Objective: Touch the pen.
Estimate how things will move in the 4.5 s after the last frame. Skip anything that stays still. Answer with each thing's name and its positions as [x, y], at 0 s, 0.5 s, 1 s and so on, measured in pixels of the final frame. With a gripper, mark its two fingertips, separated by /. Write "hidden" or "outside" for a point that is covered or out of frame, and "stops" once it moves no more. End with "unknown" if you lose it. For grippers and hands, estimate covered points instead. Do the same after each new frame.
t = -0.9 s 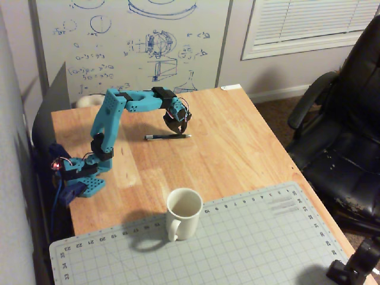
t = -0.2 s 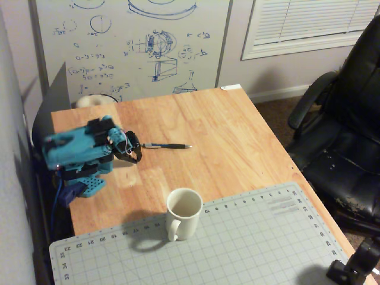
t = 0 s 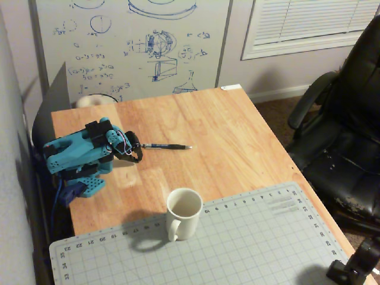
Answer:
robot gripper: [138, 163]/[137, 163] [146, 152]/[145, 152] [157, 146]/[156, 146] [174, 148]/[173, 147] [179, 146]/[178, 146] stops

